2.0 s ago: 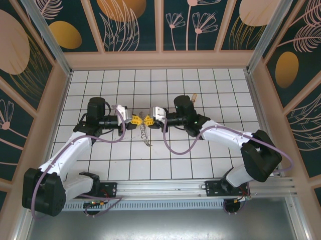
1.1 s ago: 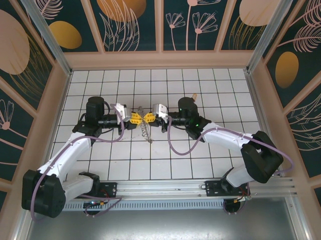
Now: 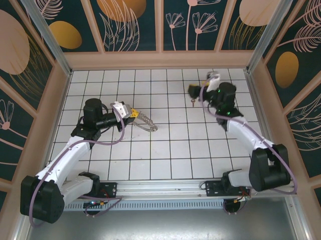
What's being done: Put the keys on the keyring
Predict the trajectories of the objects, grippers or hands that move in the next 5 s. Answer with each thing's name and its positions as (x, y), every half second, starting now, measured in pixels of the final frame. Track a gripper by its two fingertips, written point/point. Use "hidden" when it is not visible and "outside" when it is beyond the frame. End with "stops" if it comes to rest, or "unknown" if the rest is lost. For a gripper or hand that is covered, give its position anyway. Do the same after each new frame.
robot's right gripper: (189, 85)/(201, 83) (200, 98)/(207, 99) (196, 98)/(200, 99) (194, 100)/(197, 100) (193, 100)/(195, 100) (192, 102)/(192, 102) (190, 98)/(195, 100) (186, 99)/(191, 101) (188, 103)/(190, 104) (190, 104)/(190, 104) (189, 104)/(193, 104)

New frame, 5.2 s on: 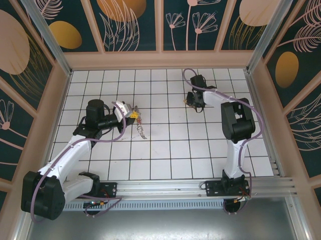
key with yellow tag: (189, 104) (189, 104) (188, 104) (188, 104) (188, 104) (188, 104) (188, 104) (184, 104) (169, 104) (151, 109) (146, 112)
robot's right gripper: (190, 102)/(194, 103) (191, 102)/(193, 103) (191, 103)/(191, 103) (192, 101)/(195, 102) (189, 99)/(193, 99) (187, 102)/(190, 102) (189, 102)/(190, 103) (189, 102)/(189, 102) (171, 99)/(171, 98) (149, 108)/(149, 108) (146, 112)/(146, 112)

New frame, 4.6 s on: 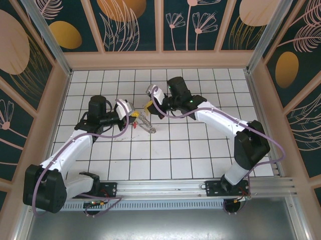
key with red tag: (135, 123) (136, 118) (140, 118) (140, 116) (137, 116) (141, 116) (143, 116) (143, 116) (144, 116) (141, 115) (137, 115)
robot's right gripper: (146, 108)/(146, 108) (145, 113)/(145, 113) (142, 113)/(142, 113) (141, 112)/(141, 112) (141, 112)/(141, 112) (141, 112)/(141, 112) (143, 112)/(143, 112) (140, 109)/(140, 109) (144, 111)/(144, 111) (147, 109)/(147, 109) (146, 109)/(146, 109)

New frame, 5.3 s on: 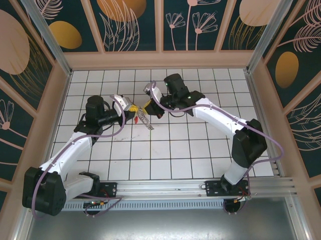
large metal keyring with small rings: (142, 116) (140, 115) (139, 115) (139, 115) (140, 115) (143, 116) (147, 120) (148, 124) stops
key with red tag: (136, 118) (137, 116) (139, 115) (140, 114) (137, 115) (137, 116) (137, 122) (139, 122) (145, 121) (149, 121) (149, 120)
key with yellow tag: (144, 109) (143, 109) (142, 109) (142, 108) (142, 108) (143, 109) (139, 118) (142, 119) (144, 119) (146, 118) (148, 118)
robot's left gripper: (138, 109)/(138, 109) (137, 108)/(137, 108) (137, 107)/(137, 108) (137, 108)/(137, 108) (137, 109)/(137, 109) (139, 109)/(139, 109) (141, 112)/(141, 113) (143, 115)/(143, 116) stops
robot's right gripper: (143, 110)/(143, 110) (141, 109)/(141, 109) (141, 109)/(141, 109) (141, 108)/(141, 108) (142, 107)/(142, 107) (143, 109)/(144, 106) (154, 113)/(154, 107) (149, 114)/(148, 110) (148, 117)/(147, 112) (147, 116)/(147, 116) (148, 117)/(148, 117)

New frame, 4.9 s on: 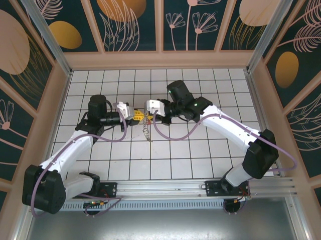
robot's right gripper: (148, 117)/(148, 117) (147, 116)/(147, 116) (148, 118)/(148, 118) (148, 118)/(148, 118) (146, 118)/(146, 117) (148, 118)/(148, 113) (153, 118)/(154, 111) (151, 115)/(151, 115) (149, 117)/(150, 113) (155, 121)/(155, 114) (151, 122)/(151, 122)

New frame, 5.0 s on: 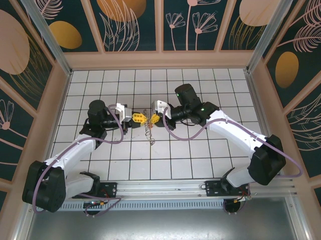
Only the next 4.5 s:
robot's left gripper: (146, 119)/(147, 120) (147, 121)/(147, 121) (151, 123)/(151, 123) (152, 122)/(152, 123) (151, 121)/(151, 121) (151, 118)/(151, 122) (151, 118)/(151, 121) (151, 120)/(151, 121) (153, 121)/(153, 121) (154, 121)/(154, 121)
robot's right gripper: (151, 122)/(151, 122) (150, 124)/(150, 124) (156, 126)/(156, 121) (157, 124)/(157, 118) (154, 122)/(154, 121) (153, 121)/(153, 121) (153, 121)/(153, 121) (153, 122)/(153, 121) (155, 125)/(156, 120) (157, 124)/(157, 124)

